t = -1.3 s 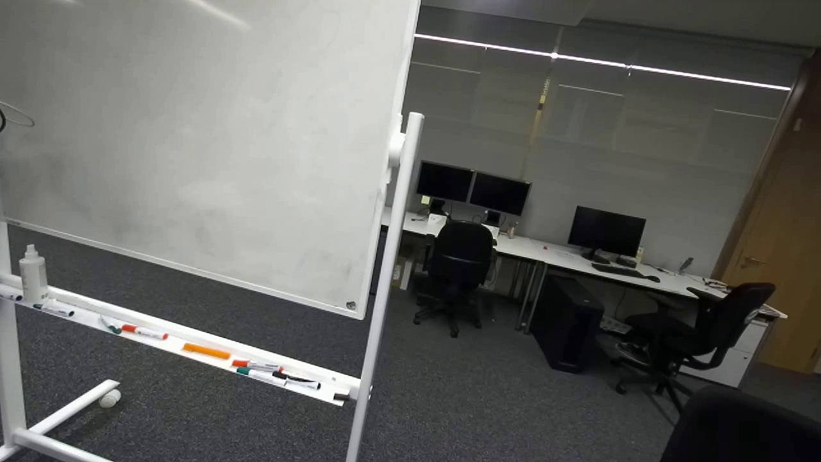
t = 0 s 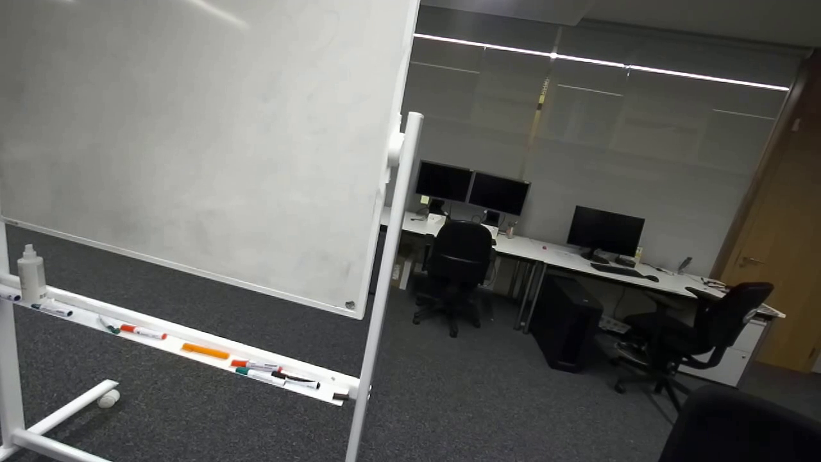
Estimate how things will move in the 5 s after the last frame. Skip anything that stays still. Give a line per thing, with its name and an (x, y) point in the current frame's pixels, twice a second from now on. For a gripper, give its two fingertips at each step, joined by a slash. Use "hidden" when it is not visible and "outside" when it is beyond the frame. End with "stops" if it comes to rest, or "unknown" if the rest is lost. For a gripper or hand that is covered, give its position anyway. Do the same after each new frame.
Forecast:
robot gripper: outside outside outside outside outside outside (18, 298)/(52, 278) (25, 302)/(59, 281) (44, 310)/(80, 289) (57, 319)/(93, 298) (68, 326)/(104, 306)

